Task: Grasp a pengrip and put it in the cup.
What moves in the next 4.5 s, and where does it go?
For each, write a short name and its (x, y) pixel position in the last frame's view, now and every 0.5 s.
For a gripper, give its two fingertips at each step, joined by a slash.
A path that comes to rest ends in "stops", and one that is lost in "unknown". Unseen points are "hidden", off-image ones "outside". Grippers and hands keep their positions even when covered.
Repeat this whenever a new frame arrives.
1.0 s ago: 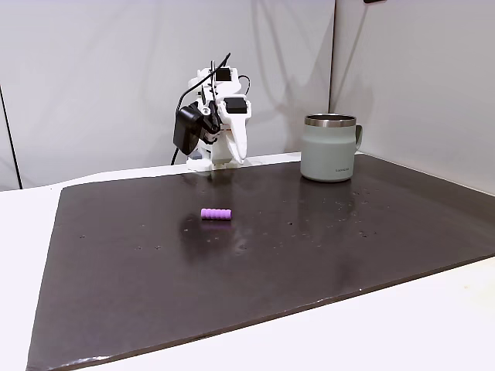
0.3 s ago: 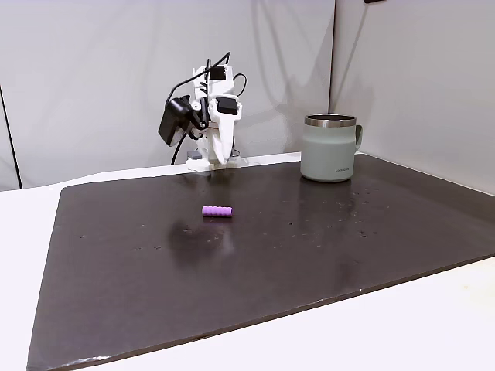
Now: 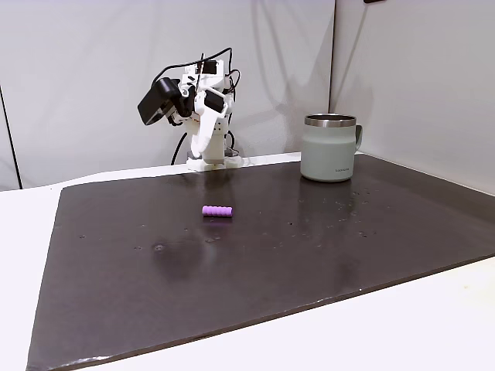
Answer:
purple pen grip: (217, 211) (217, 211) (217, 211) (217, 211) (217, 212) (217, 214) (217, 206) (251, 137) (306, 94) (317, 99)
white robot gripper: (199, 152)/(195, 156) (177, 130)/(177, 126) (199, 158)/(190, 162) (212, 200)/(205, 192) (213, 218)/(207, 207) (229, 223)/(221, 211) (213, 211)/(210, 206) (247, 139)/(244, 135) (308, 94)/(297, 94) (322, 100)/(309, 99)

